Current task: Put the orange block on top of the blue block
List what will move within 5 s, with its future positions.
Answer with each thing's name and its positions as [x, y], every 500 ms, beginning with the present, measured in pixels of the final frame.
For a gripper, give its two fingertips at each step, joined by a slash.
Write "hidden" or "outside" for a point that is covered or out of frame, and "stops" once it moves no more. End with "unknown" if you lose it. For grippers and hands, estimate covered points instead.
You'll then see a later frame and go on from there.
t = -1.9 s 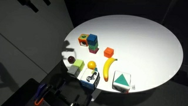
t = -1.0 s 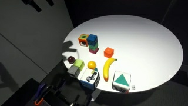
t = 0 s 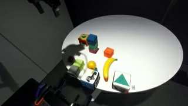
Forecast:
gripper: [57, 17]/[43, 14] [64, 23]/[51, 20] [69, 25]/[55, 22] [70, 27]/[57, 23] [77, 29]/[63, 24] [87, 28]/[74, 23] [98, 31]/[84, 26] [107, 36]/[93, 31] [111, 40]/[98, 36] stops

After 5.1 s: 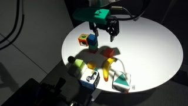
orange block: [109, 52] [109, 52] [109, 52] [109, 52] [109, 52] [109, 52] [109, 52] [109, 52] [109, 53] [111, 50] [111, 46]
gripper: [111, 41]/[98, 37] [112, 41]/[98, 37] [114, 41]/[101, 37] [117, 45]/[104, 41] [117, 48]/[105, 44] [116, 49]/[105, 45] [115, 51]/[104, 47] [115, 53]/[104, 49] [113, 53]/[107, 51] [114, 51]/[108, 48] [115, 45]/[109, 44]

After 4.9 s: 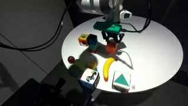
orange block: [111, 47] [110, 41] [109, 34] [105, 30] [99, 29] [96, 30] [94, 30] [93, 31] [92, 32] [92, 33] [91, 34]
gripper: [115, 47]/[108, 45] [116, 40]/[109, 39] [115, 33]/[107, 31] [109, 28]/[102, 27] [103, 28]/[96, 27] [99, 29]/[92, 29] [97, 29]/[90, 28] [96, 29]/[89, 28] [95, 31]/[89, 30] [95, 32]/[89, 31] [95, 33]/[89, 32]

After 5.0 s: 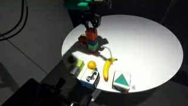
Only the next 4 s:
gripper: [95, 33]/[89, 32] [96, 33]/[88, 31] [98, 32]/[86, 30] [98, 32]/[87, 30] [98, 30]/[87, 27] [97, 26]/[85, 24] [92, 28]/[80, 26] [87, 28]/[74, 25] [83, 23]/[69, 21]

